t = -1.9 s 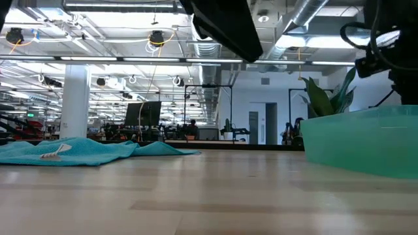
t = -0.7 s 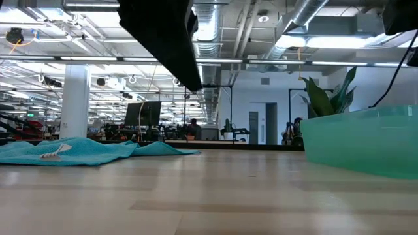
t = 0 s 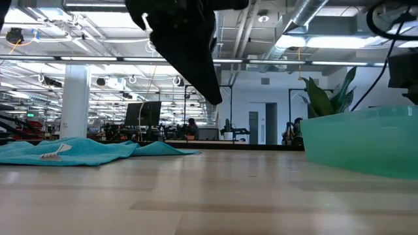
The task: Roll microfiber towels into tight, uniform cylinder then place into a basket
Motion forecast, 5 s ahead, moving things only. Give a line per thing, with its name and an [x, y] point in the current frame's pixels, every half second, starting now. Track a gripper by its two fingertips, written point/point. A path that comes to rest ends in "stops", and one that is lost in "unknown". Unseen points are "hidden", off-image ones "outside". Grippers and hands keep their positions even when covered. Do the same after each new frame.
translucent green plastic basket: [368, 140] [364, 136] [361, 140] stops
rolled yellow-green towel: hidden [387, 136] [385, 142] [383, 145] [381, 144] [380, 143] [376, 124] [378, 122] [383, 135] [387, 146] [388, 148]
left gripper: [217, 102]/[215, 102] [221, 107]/[218, 107] [215, 109]/[213, 108] [212, 110]/[210, 110] [210, 111]/[208, 110] [208, 112]/[207, 111] [220, 107]/[219, 106] [281, 74]/[277, 76] [307, 70]/[302, 72] [318, 76]/[312, 78] [323, 87]/[318, 89]
right gripper: outside outside [410, 148]/[402, 145] [406, 147]/[397, 145] [398, 147]/[389, 144] [393, 145]/[384, 143] [411, 124]/[401, 122] [395, 119]/[379, 116] [362, 114]/[351, 111] [344, 113]/[338, 110] [350, 123]/[342, 119]

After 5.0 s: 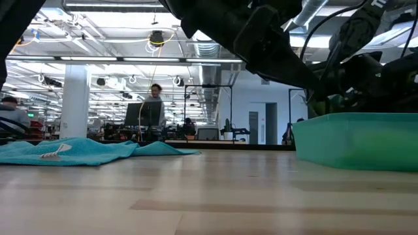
left gripper: [323, 87]/[318, 89] [319, 89]/[314, 91] [311, 83]/[305, 85] [295, 64]/[290, 67] [235, 55]/[231, 60] [144, 68]/[141, 72] [78, 100]/[76, 99] [85, 114]/[84, 114] [94, 136]/[96, 133] [100, 150]/[103, 146] [106, 161]/[108, 158]
right gripper: [350, 123]/[342, 119] [339, 115]/[332, 111] [336, 100]/[327, 93] [345, 71]/[329, 63] [346, 42]/[333, 36] [342, 23]/[337, 21] outside outside outside outside outside

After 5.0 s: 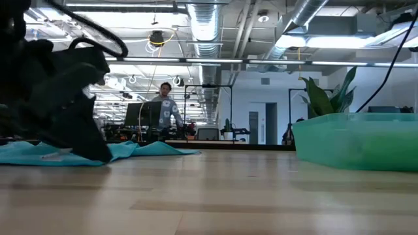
teal microfiber towel: [81, 152] [90, 156] [90, 159] [94, 161] [108, 152] [121, 150] [134, 150] [144, 152] [148, 162] [149, 166] [149, 166]
left gripper: [106, 161]/[108, 158] [142, 156]/[145, 153] [135, 128]/[140, 126] [143, 159]/[147, 157] [156, 130]/[158, 128] [176, 120]/[178, 118] [197, 120]/[199, 117] [203, 116]/[205, 113] [148, 99]/[151, 96] outside outside

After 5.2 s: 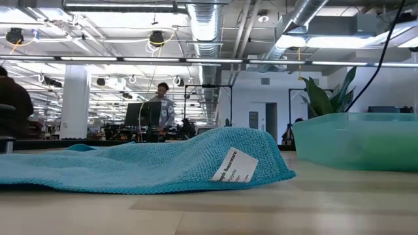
teal microfiber towel: [149, 166] [149, 166] [149, 166] [149, 166] [140, 166] [135, 166] [145, 170] [164, 162] [188, 140] [194, 113] [195, 86]
right gripper: outside outside outside [264, 106]/[212, 103] [250, 169]/[220, 155] [261, 183]/[236, 165] [292, 191]/[262, 170] [316, 165]/[289, 145] [315, 97]/[306, 83] outside outside

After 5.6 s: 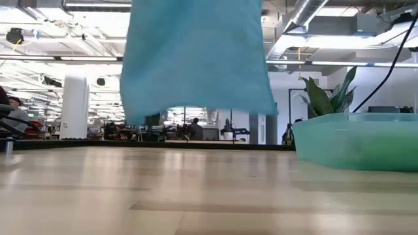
teal microfiber towel: [196, 52] [199, 60] [202, 69] [175, 76] [156, 101] [149, 128] [136, 144] [129, 147] [137, 147] [139, 151] [142, 154]
left gripper: outside outside outside outside [8, 9]/[14, 8] [6, 44]/[10, 43] [17, 83]/[20, 81] [53, 91]/[55, 89] [72, 100]/[75, 98] [70, 114]/[73, 112] [71, 115]/[75, 113]
right gripper: outside outside outside outside [265, 68]/[272, 63] [253, 94]/[259, 90] [230, 121]/[236, 119] [216, 125]/[221, 123] [231, 134]/[234, 132] [228, 139]/[231, 137] [228, 139]/[231, 137]

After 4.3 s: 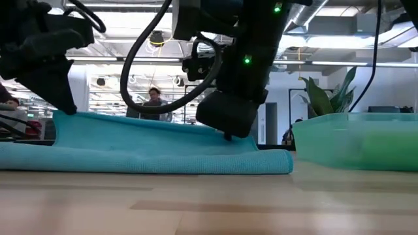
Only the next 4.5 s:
teal microfiber towel: [138, 150] [140, 153] [144, 157] [144, 159] [143, 159] [141, 158] [139, 158] [140, 156] [152, 152] [154, 151]
left gripper: [71, 113]/[74, 110] [69, 116]/[72, 114] [77, 112]/[83, 109] [93, 100]/[98, 94] [93, 93]/[99, 85] [109, 115]/[118, 110] [126, 138]/[137, 135] [145, 152]/[157, 151] [177, 134]/[182, 132] [209, 148]/[211, 146]
right gripper: [227, 138]/[231, 136] [228, 139]/[231, 137] [229, 142]/[232, 140] [237, 145]/[241, 142] [259, 118]/[261, 115] [265, 96]/[265, 94] [271, 75]/[269, 73] [276, 58]/[272, 56] stops

